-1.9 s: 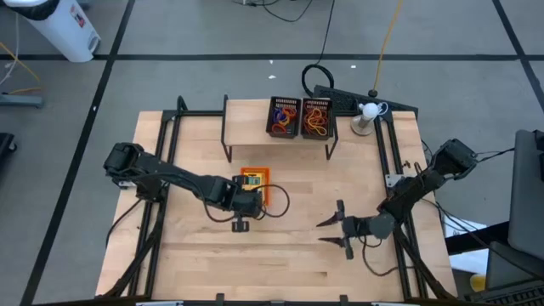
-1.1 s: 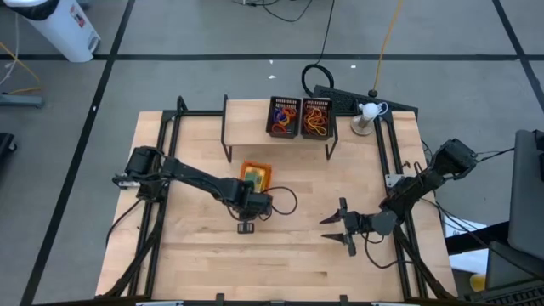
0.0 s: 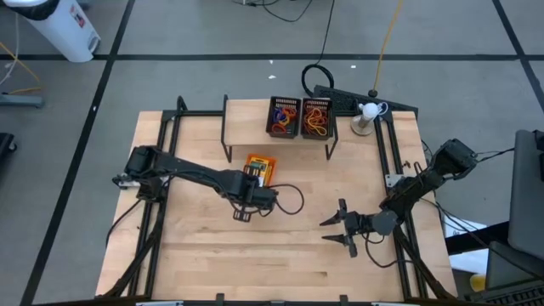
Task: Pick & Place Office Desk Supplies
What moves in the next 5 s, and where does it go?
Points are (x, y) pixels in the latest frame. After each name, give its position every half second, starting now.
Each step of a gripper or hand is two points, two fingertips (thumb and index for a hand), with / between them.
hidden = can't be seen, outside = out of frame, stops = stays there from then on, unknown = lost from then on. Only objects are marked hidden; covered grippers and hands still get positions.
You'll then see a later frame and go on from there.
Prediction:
robot's left gripper: (251, 189)/(250, 193) (248, 187)/(248, 192) (247, 188)/(246, 193) (253, 191)/(253, 196) (260, 217)/(261, 221) (263, 226)/(264, 231) (260, 230)/(262, 235) (271, 242)/(272, 247) (276, 237)/(277, 243) (280, 212)/(283, 231) (267, 200)/(268, 217)
robot's right gripper: (321, 238)/(319, 227) (321, 238)/(319, 226) (321, 238)/(319, 226) (321, 237)/(319, 226) (321, 237)/(319, 226) (321, 237)/(319, 226) (321, 237)/(319, 226) (321, 237)/(319, 226) (330, 236)/(326, 225) (339, 228)/(335, 217) (341, 226)/(337, 215)

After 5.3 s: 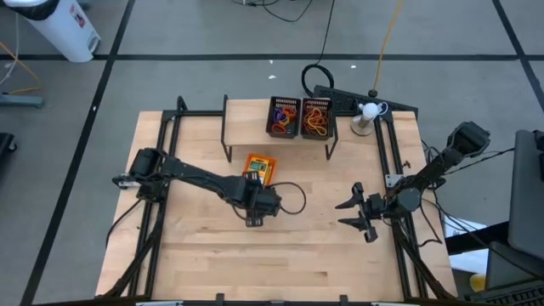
orange plastic basket: (258, 175) (258, 175) (257, 175) (257, 175) (254, 177) (255, 181) (249, 178) (243, 168) (243, 143) (242, 126) (243, 119)
yellow digital multimeter: (256, 174) (256, 174) (256, 175) (255, 175) (251, 177) (254, 181) (247, 178) (241, 169) (241, 144) (240, 126) (242, 120)
robot's left gripper: (258, 190)/(259, 206) (258, 186)/(259, 201) (258, 188)/(260, 203) (251, 190)/(252, 204) (251, 194)/(252, 203) (254, 201)/(254, 201) (256, 204)/(256, 204) (244, 193)/(244, 193) (243, 167)/(243, 167) (240, 144)/(240, 144) (246, 139)/(246, 139)

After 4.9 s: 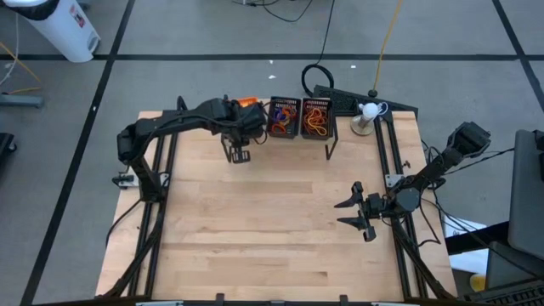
robot's left gripper: (245, 140)/(245, 140) (246, 137)/(246, 138) (247, 137)/(247, 138) (247, 139)/(248, 139) (245, 141)/(245, 142) (245, 142)/(245, 142) (242, 135)/(243, 139) (243, 133)/(245, 140) (241, 132)/(244, 142) (239, 132)/(243, 142) (256, 195)/(254, 207)

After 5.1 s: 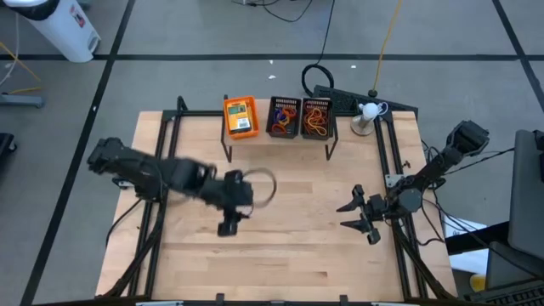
human hand: outside outside outside outside outside outside outside (20, 93)/(25, 101) (47, 39)/(52, 48) (57, 9)/(59, 16) outside
robot's left gripper: (252, 203)/(251, 215) (232, 209)/(232, 220) (219, 203)/(219, 212) (218, 202)/(217, 211) (219, 202)/(218, 210) (221, 199)/(218, 209) (223, 194)/(219, 205) (219, 200)/(213, 209) (223, 189)/(219, 199) (224, 188)/(220, 197) (220, 188)/(216, 198)
robot's right gripper: (340, 222)/(337, 211) (347, 222)/(343, 211) (348, 220)/(344, 209) (348, 216)/(345, 205) (351, 208)/(349, 201) (349, 205)/(348, 199) (345, 202)/(344, 198) (340, 197)/(340, 195) (338, 188)/(338, 188) stops

